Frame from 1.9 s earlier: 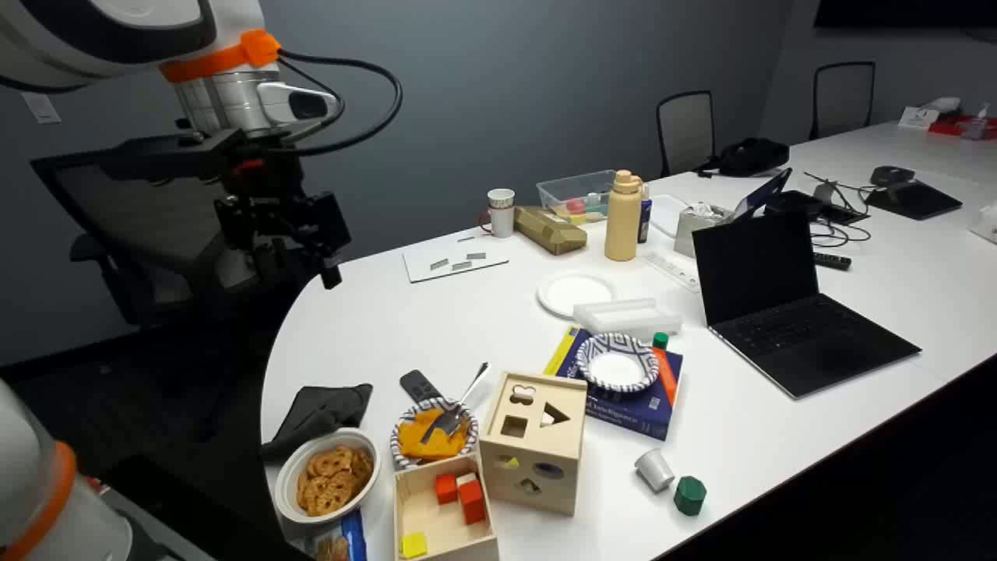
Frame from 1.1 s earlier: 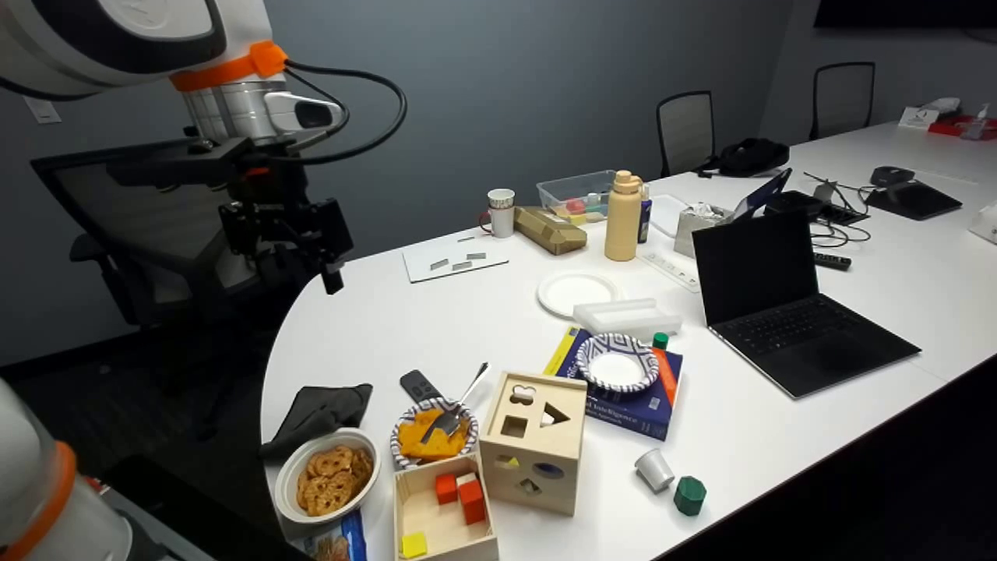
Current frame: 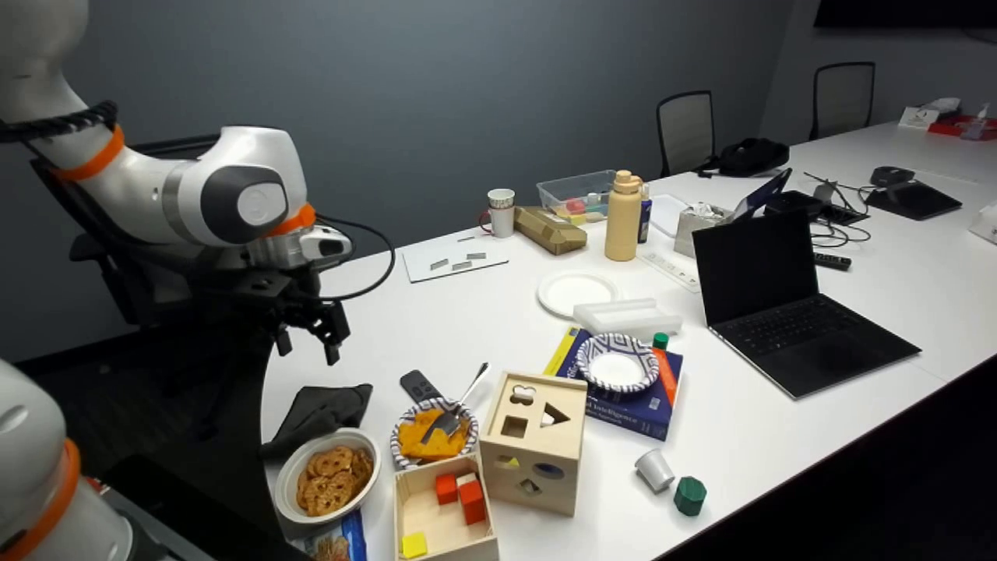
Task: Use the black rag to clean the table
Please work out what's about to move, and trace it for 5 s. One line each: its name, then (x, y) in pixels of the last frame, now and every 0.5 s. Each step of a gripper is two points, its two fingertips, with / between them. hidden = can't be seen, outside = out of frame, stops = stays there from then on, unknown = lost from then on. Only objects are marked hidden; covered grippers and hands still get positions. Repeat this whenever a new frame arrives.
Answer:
black rag: (316, 418) (316, 418) (316, 418) (316, 419) (316, 419) (347, 389) (410, 342) (452, 339) (479, 355) (486, 361) (490, 348)
gripper: (333, 360)/(288, 353) (341, 408)/(300, 396) (349, 423)/(310, 410) (344, 423)/(327, 417) (336, 418)/(335, 418) (352, 361)/(351, 361) (405, 302)/(404, 302) (445, 302)/(444, 302) (479, 318)/(478, 318) (494, 332)/(493, 332) (492, 316)/(491, 316)

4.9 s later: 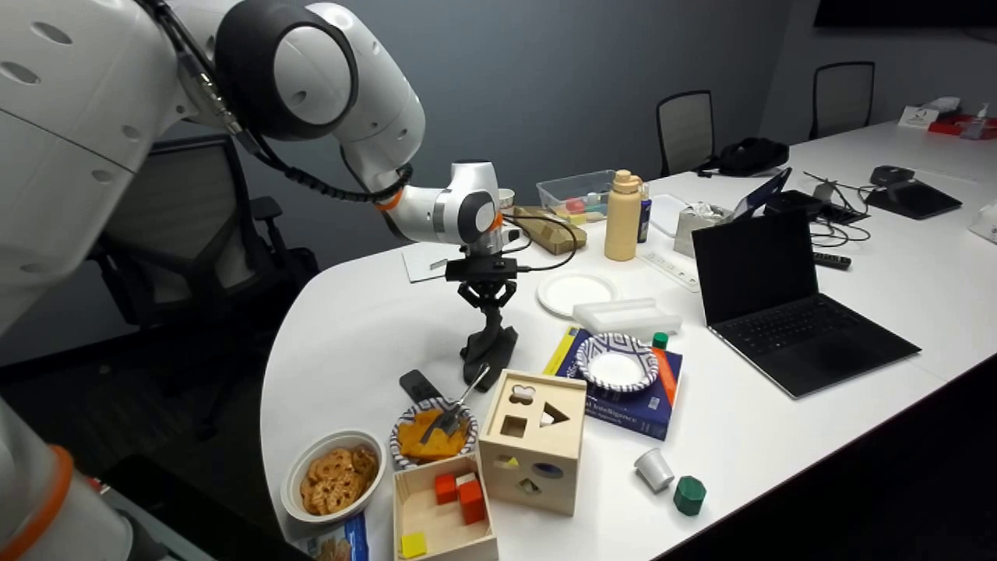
black rag: (488, 351) (503, 332) (531, 349) (496, 340) (485, 331) (505, 339) (509, 345) (496, 341) (501, 342) (508, 349) (498, 351)
gripper: (493, 321)/(492, 321) (516, 293)/(515, 293) (533, 331)/(531, 331) (479, 317)/(478, 317) (473, 297)/(472, 298) (519, 306)/(517, 306) (508, 338)/(507, 338) (473, 328)/(471, 328) (488, 314)/(487, 314) (526, 339)/(525, 339) (504, 355)/(503, 355)

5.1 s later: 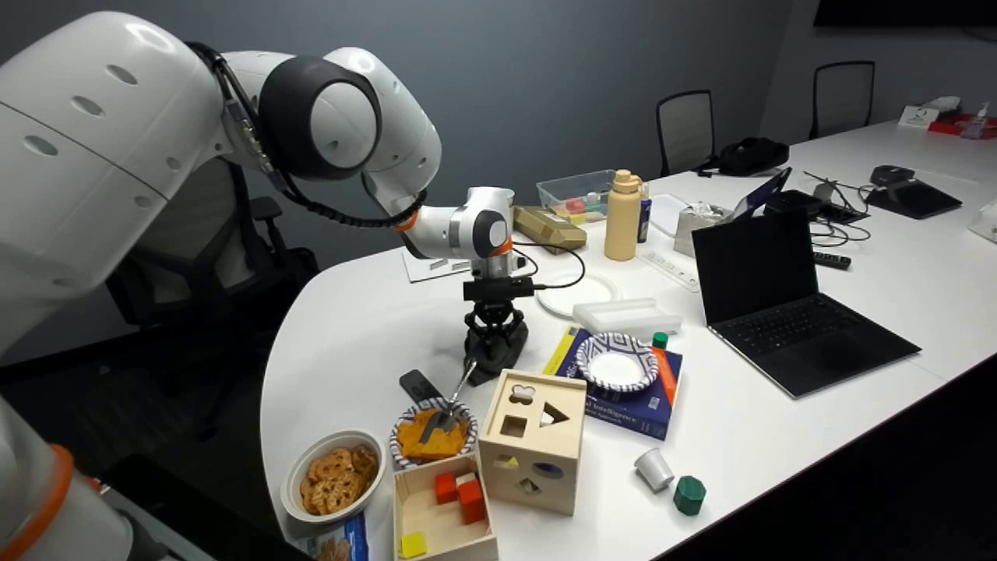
black rag: (495, 351) (465, 341) (475, 343) (475, 345) (475, 347) (451, 340) (476, 337) (503, 350) (486, 351) (448, 342) (424, 337)
gripper: (498, 354)/(497, 354) (472, 337)/(470, 337) (506, 337)/(504, 337) (538, 363)/(537, 363) (514, 356)/(513, 356) (485, 338)/(484, 338) (508, 320)/(507, 321) (541, 359)/(540, 360) (520, 362)/(519, 362) (483, 342)/(482, 343) (434, 318)/(433, 318)

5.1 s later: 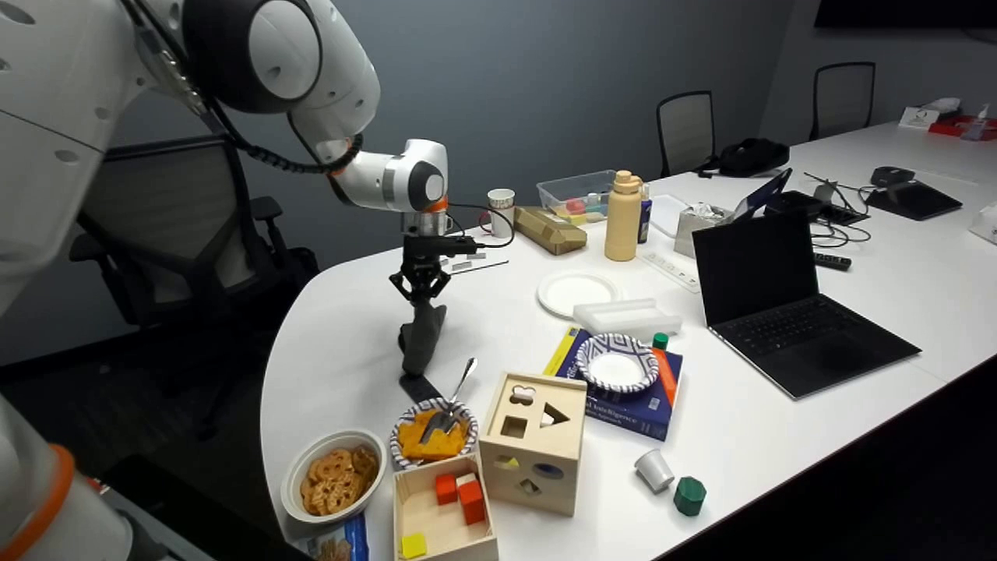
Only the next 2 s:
black rag: (421, 337) (354, 365) (338, 394) stops
gripper: (422, 317)/(421, 317) (346, 337)/(344, 336) (334, 370)/(332, 370) (334, 379)/(316, 376) (351, 370)/(306, 361)

